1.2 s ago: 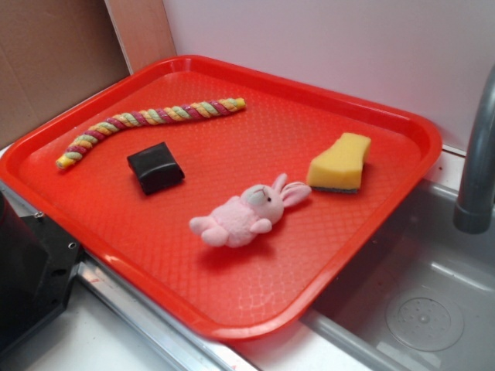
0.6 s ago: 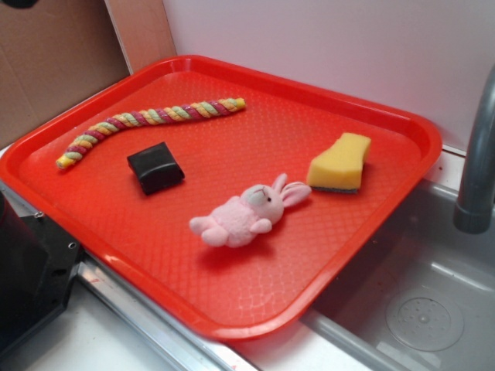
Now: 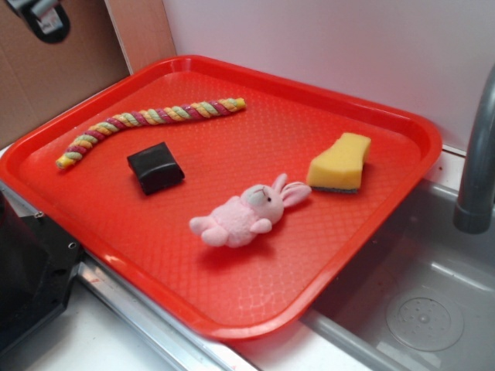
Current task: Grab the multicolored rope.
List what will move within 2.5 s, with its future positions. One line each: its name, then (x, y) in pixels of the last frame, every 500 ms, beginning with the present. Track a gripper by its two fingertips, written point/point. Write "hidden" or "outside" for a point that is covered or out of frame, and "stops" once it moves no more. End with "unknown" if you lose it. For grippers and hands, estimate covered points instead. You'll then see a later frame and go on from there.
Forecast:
multicolored twisted rope: (143, 119) (143, 119) (143, 119) (143, 119) (136, 109) (126, 95)
robot's right gripper: (39, 18)/(63, 35) (102, 60)/(117, 79) (131, 96)/(146, 117) (140, 115)/(152, 137) (141, 120)/(147, 132) (123, 103)/(132, 112)

